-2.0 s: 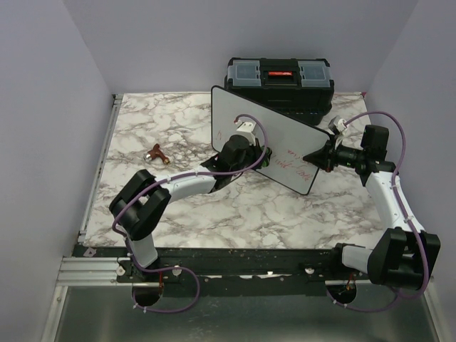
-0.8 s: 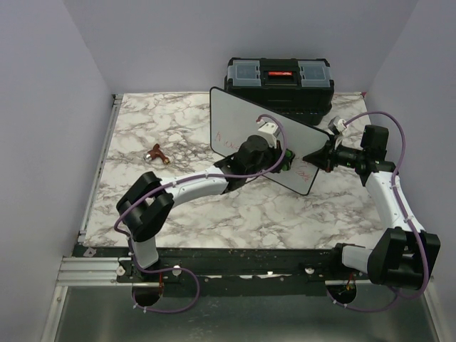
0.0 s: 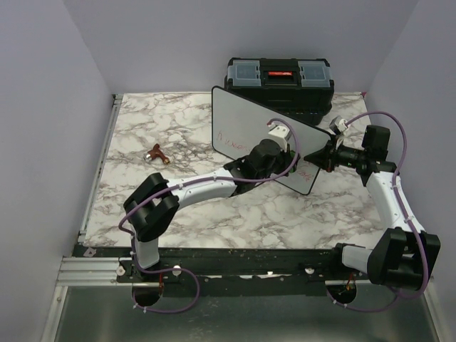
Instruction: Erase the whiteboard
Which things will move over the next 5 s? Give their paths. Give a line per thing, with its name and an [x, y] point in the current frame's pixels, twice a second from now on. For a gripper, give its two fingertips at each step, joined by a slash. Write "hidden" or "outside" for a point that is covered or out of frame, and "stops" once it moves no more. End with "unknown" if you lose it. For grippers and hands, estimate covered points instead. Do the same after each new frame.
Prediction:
whiteboard with red writing: [266, 140] [266, 140] [266, 139] [267, 139] [268, 139] [268, 139] [266, 141] [265, 143] [263, 145] [261, 148] [259, 149]
green and black eraser: [293, 161] [295, 165] [291, 162] [283, 154] [275, 147] [278, 146] [291, 155] [300, 168] [297, 174] [281, 171] [254, 155]
robot's left gripper: [294, 161]/[294, 161] [296, 162]/[296, 162] [290, 159]/[290, 159] [276, 148]/[276, 148] [268, 142]/[268, 142] [275, 142]/[275, 142] [296, 148]/[296, 148] [299, 160]/[299, 160] [297, 162]/[297, 162] [277, 185]/[277, 185] [255, 151]/[255, 151]

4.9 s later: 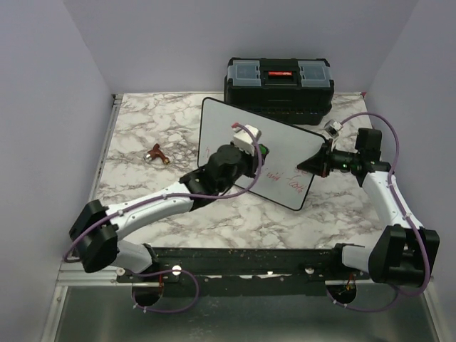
whiteboard with red writing: [259, 153] [259, 134] [257, 107] [272, 120] [277, 124] [282, 128] [289, 123] [292, 126] [290, 128] [287, 133] [286, 135]
green and black eraser: [261, 154] [226, 158] [207, 154] [209, 163] [211, 165] [212, 166] stops
robot's left gripper: [263, 156]/[263, 156] [228, 158]/[228, 158] [209, 155]/[209, 155] [211, 162]/[211, 162] [212, 164]/[212, 164] [213, 165]/[213, 165] stops
robot's right gripper: [298, 164]/[298, 164] [299, 139]/[299, 139] [298, 114]/[298, 113] [307, 123]/[308, 123] [315, 110]/[315, 110] [318, 137]/[318, 137] [323, 133]/[324, 132] [327, 135]/[328, 135] [325, 146]/[327, 145] [322, 153]/[329, 150] [325, 139]/[326, 139]

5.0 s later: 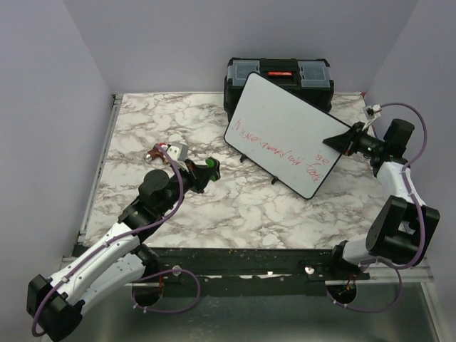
green and black eraser: [213, 169] [264, 156] [303, 153] [323, 156] [317, 154] [320, 159] [320, 169] [303, 163] [309, 154] [323, 168] [299, 165]
robot's left gripper: [215, 168]/[215, 168] [265, 156]/[265, 156] [314, 150]/[314, 150] [321, 153]/[321, 153] [319, 161]/[319, 161] [311, 152]/[311, 152] [330, 174]/[330, 174] [295, 162]/[295, 162] [314, 153]/[314, 153] [318, 171]/[318, 171] [295, 162]/[295, 162]

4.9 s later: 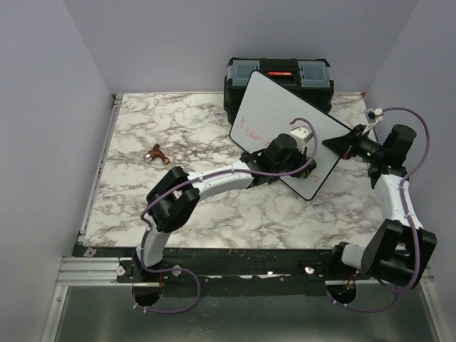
whiteboard with red writing: [288, 135] [287, 133] [277, 140] [264, 155] [263, 159] [264, 155] [263, 155] [259, 161] [260, 158] stops
green and black eraser: [307, 168] [268, 151] [233, 151] [212, 168] [209, 170] [212, 157] [209, 163] [204, 172] [207, 149] [207, 172] [197, 154]
robot's left gripper: [307, 166]/[307, 166] [272, 144]/[272, 144] [235, 154]/[235, 154] [209, 165]/[209, 165] [209, 171]/[209, 171] [210, 153]/[210, 153] [212, 153]/[212, 153] [206, 171]/[206, 171] [210, 148]/[210, 148] [208, 171]/[208, 171] [196, 151]/[196, 151]
robot's right gripper: [324, 140]/[324, 140] [326, 136]/[326, 136] [313, 136]/[313, 135] [303, 152]/[304, 151] [303, 156]/[303, 156] [304, 153]/[304, 153] [305, 153]/[305, 152] [302, 157]/[302, 156] stops

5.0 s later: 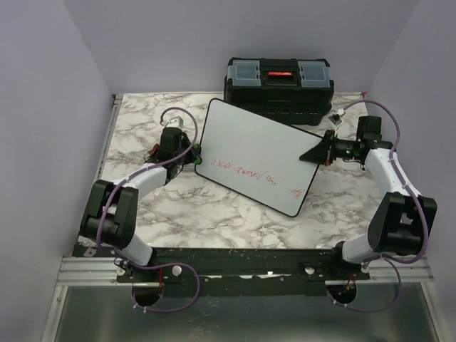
green and black eraser: [197, 154] [199, 154] [205, 157] [211, 160] [213, 162] [222, 154] [224, 156] [221, 161] [219, 155] [214, 155] [209, 158]
robot's left gripper: [197, 152]/[197, 152] [201, 154]/[201, 154] [216, 170]/[216, 170] [211, 158]/[211, 158] [216, 164]/[216, 164] [227, 148]/[227, 148] [226, 156]/[226, 156] [222, 163]/[222, 163] [218, 150]/[218, 150] [220, 163]/[220, 163] [211, 157]/[211, 157]

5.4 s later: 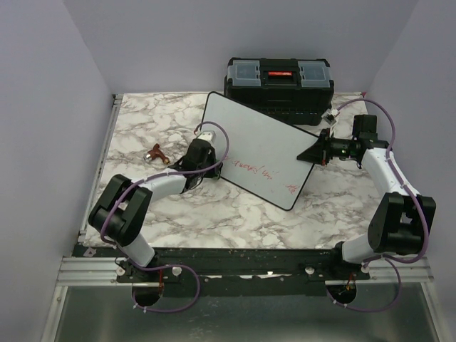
green and black eraser: [217, 168] [223, 164] [229, 160] [230, 163] [229, 167] [220, 164] [220, 165] [223, 168] [227, 173] [226, 172] [217, 162]
robot's left gripper: [218, 168]/[218, 168] [222, 142]/[222, 142] [233, 160]/[233, 160] [219, 151]/[219, 151] [230, 164]/[230, 164] [220, 163]/[220, 163] [232, 170]/[232, 170] [234, 175]/[234, 175] [224, 168]/[224, 168] [231, 175]/[231, 175] [218, 153]/[218, 153]

